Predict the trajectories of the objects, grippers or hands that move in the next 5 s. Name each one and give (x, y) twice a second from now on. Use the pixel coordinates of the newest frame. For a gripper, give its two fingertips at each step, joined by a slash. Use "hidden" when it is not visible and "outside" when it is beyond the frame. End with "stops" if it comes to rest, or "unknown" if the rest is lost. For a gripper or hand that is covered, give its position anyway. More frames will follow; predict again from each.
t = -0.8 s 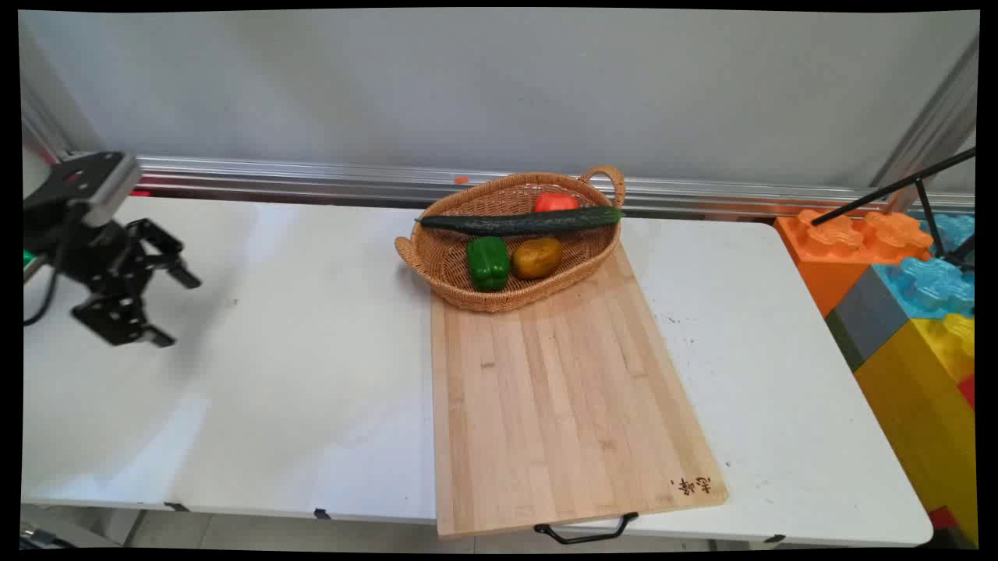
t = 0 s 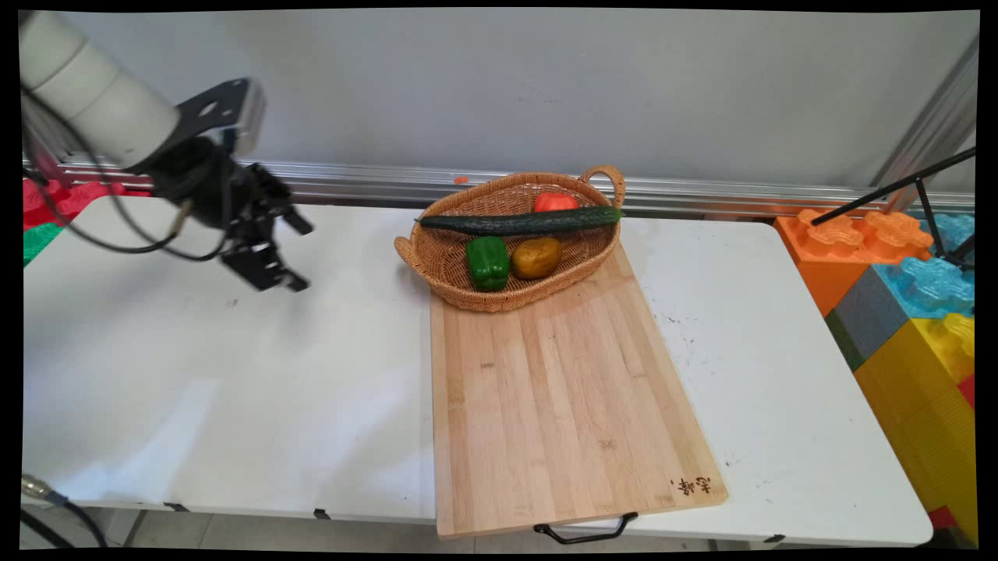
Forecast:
long dark green cucumber: (521, 223) (521, 223) (521, 223) (521, 223) (521, 223) (521, 219) (521, 213) (532, 191) (547, 208) (554, 267) (560, 338)
black robot gripper: (309, 229)/(304, 287) (367, 218)/(367, 264) (426, 208)/(430, 241) (477, 202)/(484, 226) (495, 211)/(501, 235) (507, 214)/(512, 234) (510, 212)/(515, 229) (517, 192)/(522, 209) (527, 208)/(532, 228) (535, 267)/(540, 288) (542, 338)/(548, 361)

